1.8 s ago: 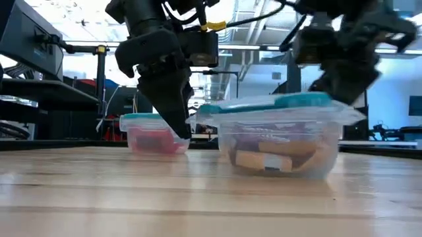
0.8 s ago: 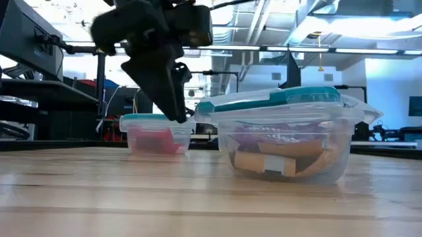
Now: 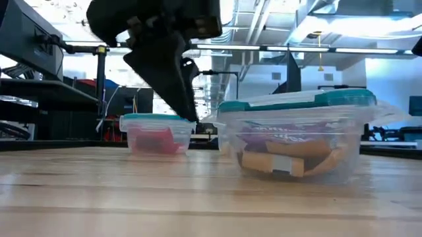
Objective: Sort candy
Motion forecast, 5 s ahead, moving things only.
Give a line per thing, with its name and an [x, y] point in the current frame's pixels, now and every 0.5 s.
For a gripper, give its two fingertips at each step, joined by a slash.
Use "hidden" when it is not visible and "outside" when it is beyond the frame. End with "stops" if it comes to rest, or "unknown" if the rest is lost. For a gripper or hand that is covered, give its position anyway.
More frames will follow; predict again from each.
clear container with purple and orange candy: [294, 145] [293, 145] [292, 146] [286, 146] [286, 147] [307, 147] [322, 147] [336, 146] [306, 144] [291, 142] [275, 140]
teal lid with clear latches: [298, 103] [297, 103] [294, 103] [289, 102] [289, 101] [310, 102] [324, 103] [339, 105] [307, 107] [293, 108] [278, 109]
left gripper: [192, 122]/[198, 121] [196, 94]/[201, 93] [201, 80]/[205, 78] [209, 122]/[213, 119] [223, 146]/[228, 141] [266, 102]/[273, 88] [318, 76]/[328, 58] [332, 105]/[338, 101] [327, 105]/[332, 101] [324, 108]/[330, 105] [322, 111]/[327, 108]
right gripper: [412, 51]/[419, 55] [326, 77]/[332, 79] [256, 96]/[262, 98] [252, 94]/[258, 96] [266, 87]/[272, 90] [351, 61]/[357, 64] outside outside [382, 140]/[388, 136] [359, 142]/[365, 139] [335, 145]/[342, 143]

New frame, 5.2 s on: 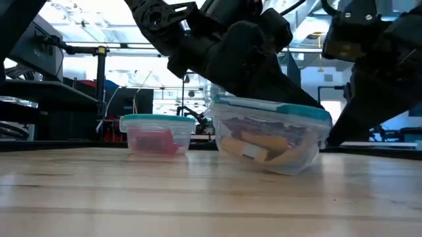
clear container with purple and orange candy: [269, 139] [284, 143] [265, 142] [265, 143] [265, 143] [266, 143] [271, 144] [273, 144] [292, 144] [308, 144] [304, 144]
teal lid with clear latches: [272, 109] [285, 105] [266, 105] [264, 107] [264, 108] [265, 107] [270, 107] [273, 107] [293, 112] [308, 116] [305, 116]
left gripper: [320, 113]/[326, 110] [328, 103]/[333, 99] [278, 70]/[284, 66] [213, 109]/[219, 105] [203, 140]/[208, 136] [207, 150]/[213, 146] [207, 118]/[211, 115] [222, 112]/[227, 110] [238, 114]/[245, 101] [220, 100]/[225, 95] [213, 128]/[218, 124]
right gripper: [326, 145]/[332, 145] [351, 124]/[357, 122] [297, 50]/[302, 55] [248, 93]/[254, 95] [237, 102]/[243, 103] [231, 102]/[237, 103] [235, 61]/[240, 65] [277, 79]/[283, 82] [311, 106]/[318, 107] [285, 92]/[290, 96] [261, 107]/[267, 109]

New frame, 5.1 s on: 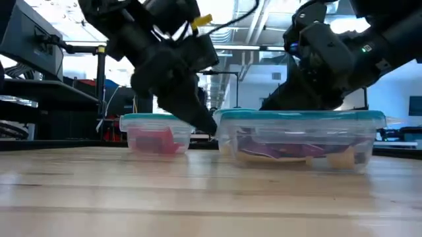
clear container with purple and orange candy: [302, 144] [311, 144] [319, 144] [324, 144] [324, 144] [322, 143] [320, 143] [297, 142] [276, 142] [266, 142] [236, 141]
teal lid with clear latches: [303, 116] [312, 115] [321, 114] [326, 114] [325, 114] [323, 113] [321, 113] [298, 111] [278, 111] [268, 113] [236, 113]
left gripper: [213, 136]/[218, 132] [214, 127]/[218, 124] [215, 118]/[219, 115] [252, 98]/[258, 92] [305, 82]/[313, 71] [299, 95]/[306, 88] [294, 108]/[299, 105] [309, 109]/[314, 107] [318, 109]/[324, 107] [313, 110]/[318, 108] [241, 62]/[247, 59]
right gripper: [257, 111]/[263, 113] [255, 100]/[261, 102] [253, 89]/[260, 91] [301, 61]/[307, 63] [376, 45]/[381, 48] [381, 86]/[386, 88] [385, 127]/[391, 129] [369, 142]/[374, 143] [358, 138]/[363, 137] [363, 115]/[367, 114] [282, 69]/[288, 72]

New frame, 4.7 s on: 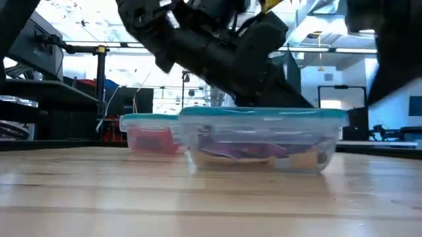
clear container with purple and orange candy: [262, 142] [218, 141] [261, 142] [320, 142] [325, 143] [330, 143] stops
teal lid with clear latches: [264, 113] [218, 113] [261, 115] [320, 125] [326, 127] [331, 128] stops
left gripper: [311, 111]/[316, 109] [194, 30]/[200, 26] [124, 58]/[131, 40] [117, 74]/[124, 53] [119, 73]/[125, 52] [123, 69]/[127, 49] [130, 63]/[133, 44] [131, 63]/[133, 44] [131, 64]/[133, 45] [128, 63]/[132, 45] [126, 62]/[132, 46]
right gripper: [365, 105]/[369, 105] [228, 45]/[234, 51] [251, 112]/[259, 114] [304, 123]/[311, 124] [304, 104]/[309, 104] [306, 69]/[312, 69] [323, 22]/[333, 46] [340, 28]/[347, 66] [337, 62]/[354, 87] [333, 75]/[354, 93] [331, 67]/[351, 87]

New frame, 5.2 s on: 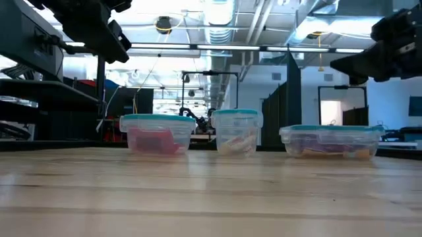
left gripper: [126, 63]/[132, 46] [124, 61]/[132, 44] [76, 71]/[95, 63] [70, 72]/[88, 66] [82, 53]/[84, 67] [80, 53]/[84, 67] [77, 53]/[84, 67] [75, 53]/[84, 67] [77, 52]/[84, 67] stops
right gripper: [330, 64]/[351, 84] [330, 64]/[352, 89] [330, 64]/[353, 90] [330, 64]/[353, 90] [329, 64]/[353, 90] [330, 62]/[353, 90] [331, 61]/[353, 89] [332, 59]/[353, 88] [332, 60]/[353, 88] [335, 58]/[353, 86] [335, 57]/[353, 83]

